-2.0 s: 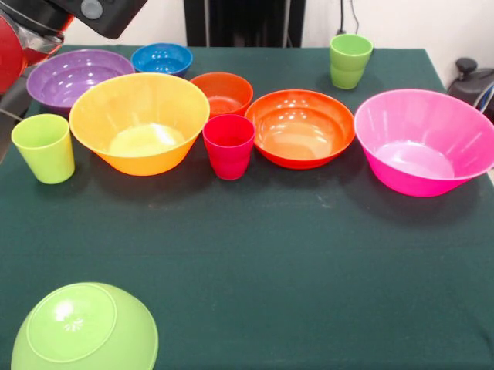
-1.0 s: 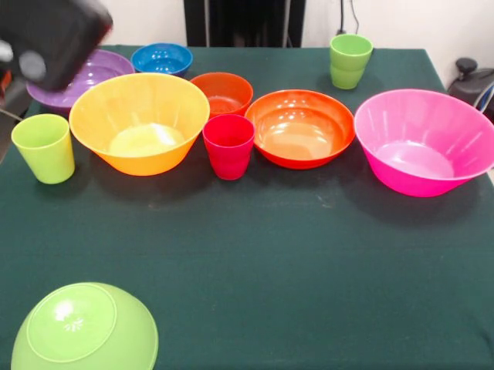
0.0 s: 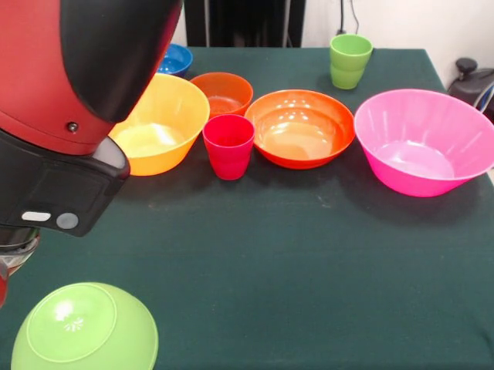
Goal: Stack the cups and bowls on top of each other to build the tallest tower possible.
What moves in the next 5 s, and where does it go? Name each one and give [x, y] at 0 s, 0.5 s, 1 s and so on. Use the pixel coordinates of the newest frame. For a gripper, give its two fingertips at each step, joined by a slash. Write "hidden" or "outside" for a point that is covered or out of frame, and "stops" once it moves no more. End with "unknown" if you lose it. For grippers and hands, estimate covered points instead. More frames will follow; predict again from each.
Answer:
large light green bowl: [84, 346] [84, 346] [84, 346] [84, 346] [84, 346] [84, 346] [84, 346] [84, 346] [84, 346] [84, 345] [81, 332]

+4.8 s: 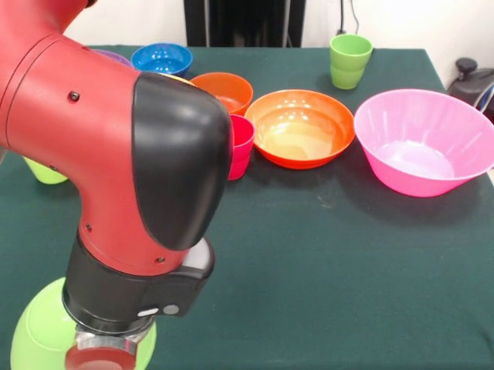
large light green bowl: [83, 338] [78, 322] [77, 308] [76, 298] stops
gripper: outside [56, 364]/[56, 364] [57, 352]/[57, 352] [32, 337]/[32, 337] outside outside outside outside outside outside [8, 321]/[8, 321]

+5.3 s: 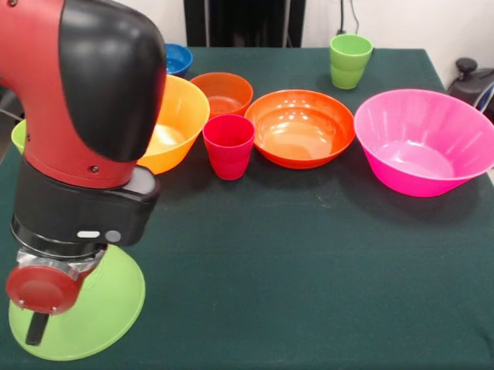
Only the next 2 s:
gripper: [33, 331]/[33, 331] [48, 328]/[48, 328] [36, 285]/[36, 285] [19, 259]/[19, 259] [28, 253]/[28, 253]

